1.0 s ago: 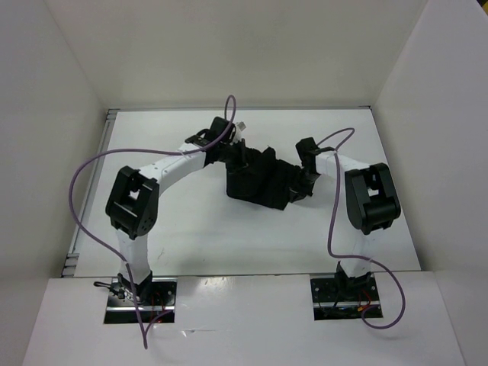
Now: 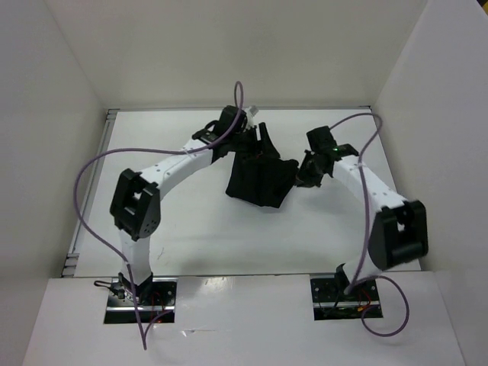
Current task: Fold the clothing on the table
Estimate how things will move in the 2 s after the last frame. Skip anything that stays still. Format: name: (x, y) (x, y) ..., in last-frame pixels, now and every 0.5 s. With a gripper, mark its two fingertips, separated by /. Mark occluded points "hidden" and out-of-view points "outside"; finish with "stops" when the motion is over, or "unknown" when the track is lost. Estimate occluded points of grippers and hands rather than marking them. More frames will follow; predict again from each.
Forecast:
robot's left gripper: (265, 160)/(279, 155) (232, 166)/(247, 161) (225, 178)/(240, 173) (223, 174)/(239, 170) (210, 189)/(227, 187)
robot's right gripper: (296, 185)/(297, 185) (278, 168)/(280, 169) (280, 202)/(281, 202) (283, 168)/(288, 170) (298, 169)/(310, 176)

